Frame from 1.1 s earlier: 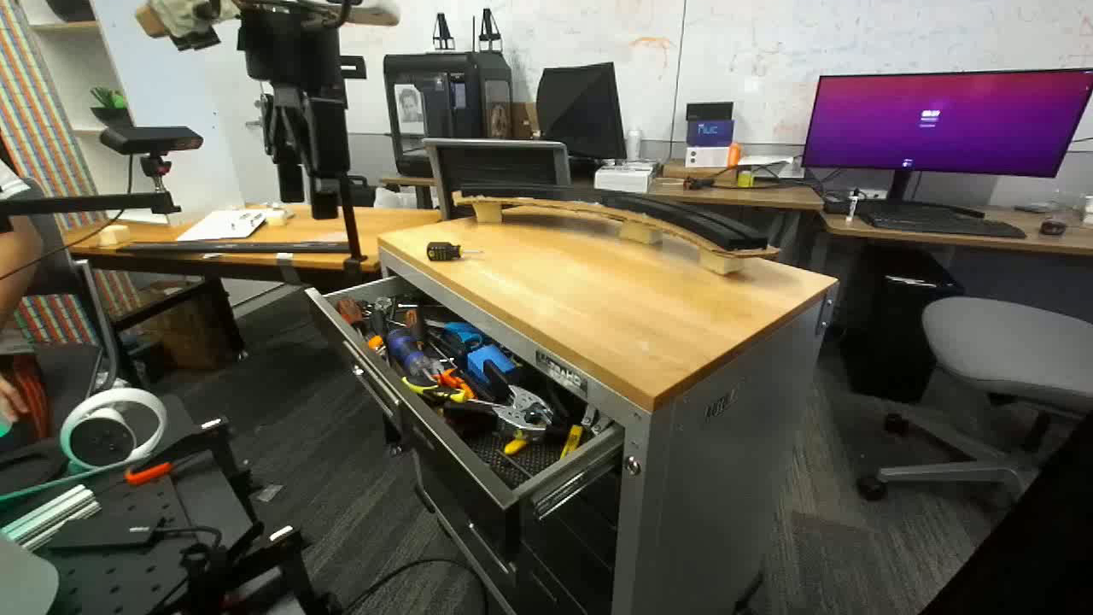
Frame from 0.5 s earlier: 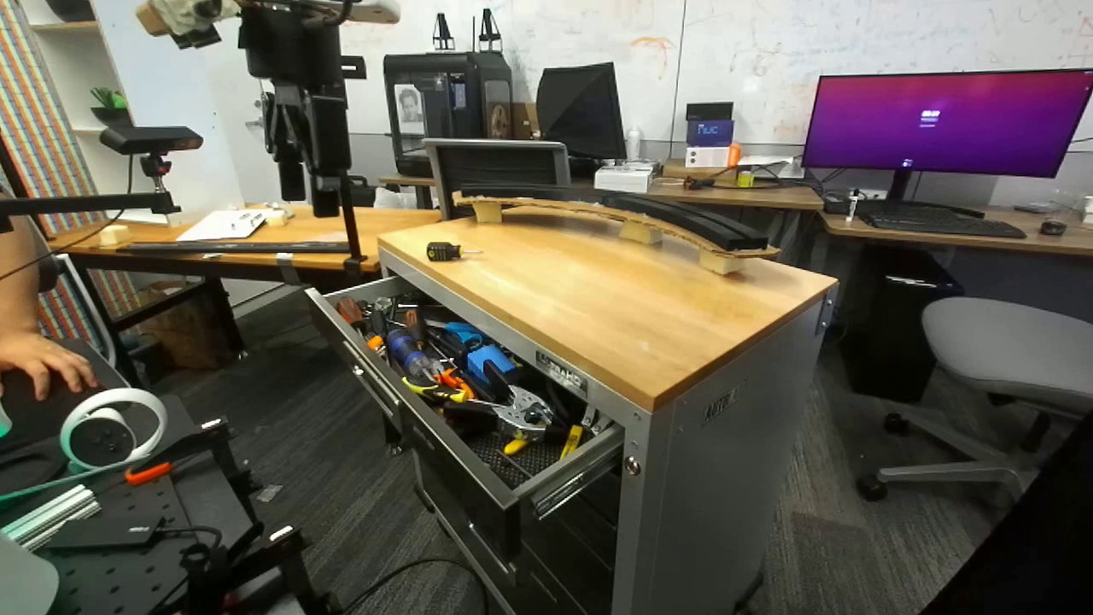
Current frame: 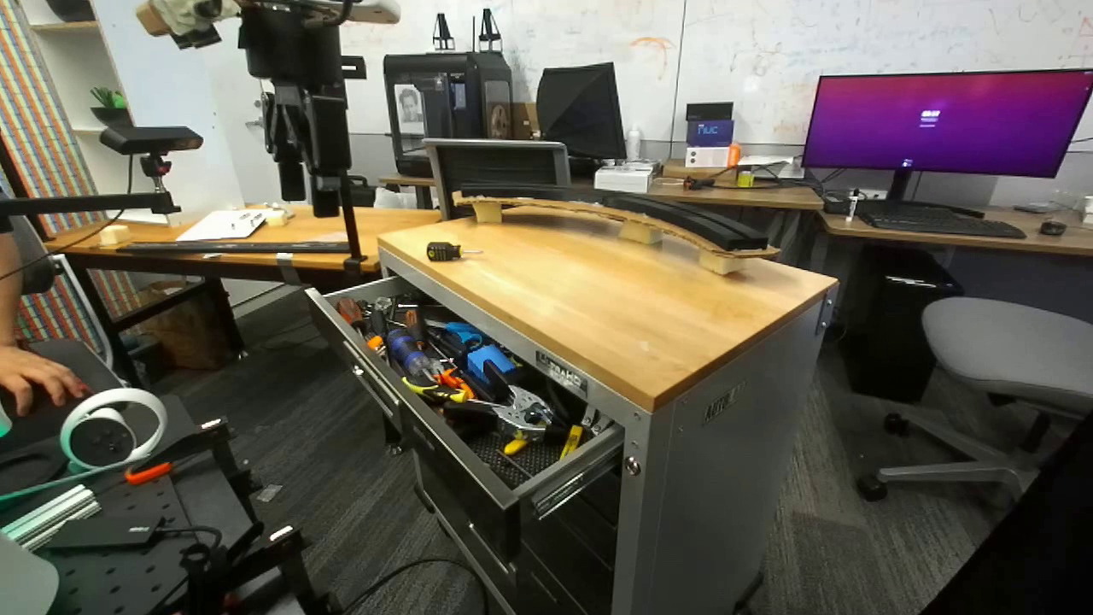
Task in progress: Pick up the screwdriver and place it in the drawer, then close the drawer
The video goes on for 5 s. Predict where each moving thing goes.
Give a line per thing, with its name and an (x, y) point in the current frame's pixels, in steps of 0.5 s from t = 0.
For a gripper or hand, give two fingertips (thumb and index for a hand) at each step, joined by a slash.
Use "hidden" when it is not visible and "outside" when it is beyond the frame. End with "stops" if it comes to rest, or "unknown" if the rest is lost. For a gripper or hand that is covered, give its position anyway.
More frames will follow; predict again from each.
stubby black and yellow screwdriver: (447, 251) (447, 251) (447, 251) (447, 251) (447, 251) (444, 253) (415, 289) (386, 325) (392, 326) (399, 325) (408, 321)
human hand: (22, 415)/(62, 403) (33, 410)/(73, 400) (44, 405)/(84, 396) stops
gripper: (328, 217)/(297, 204) (338, 218)/(306, 204) (383, 225)/(347, 211) (420, 248)/(394, 229) (452, 260)/(432, 242) (468, 259)/(461, 254) (389, 261)/(380, 256) (384, 271)/(362, 261) (373, 306)/(343, 293) (336, 376)/(325, 367) (372, 367)/(372, 366)

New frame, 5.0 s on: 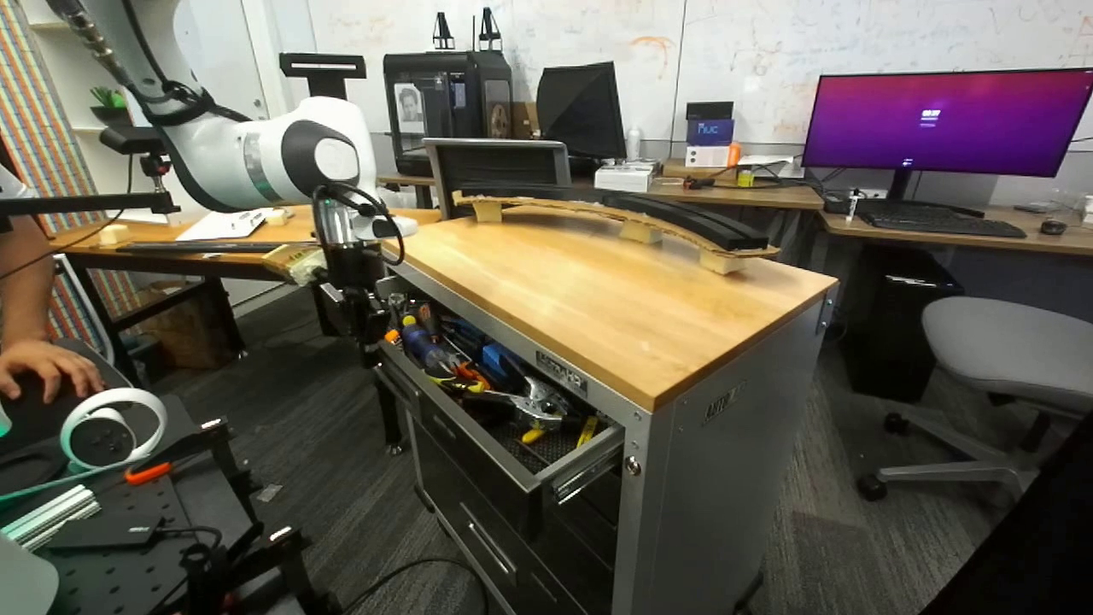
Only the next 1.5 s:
metal tool drawer: (476, 379) (519, 360) (540, 349) (540, 349)
gripper: (372, 367)/(372, 366) (423, 343)/(422, 343) (451, 332)/(448, 332) (405, 336)/(383, 337)

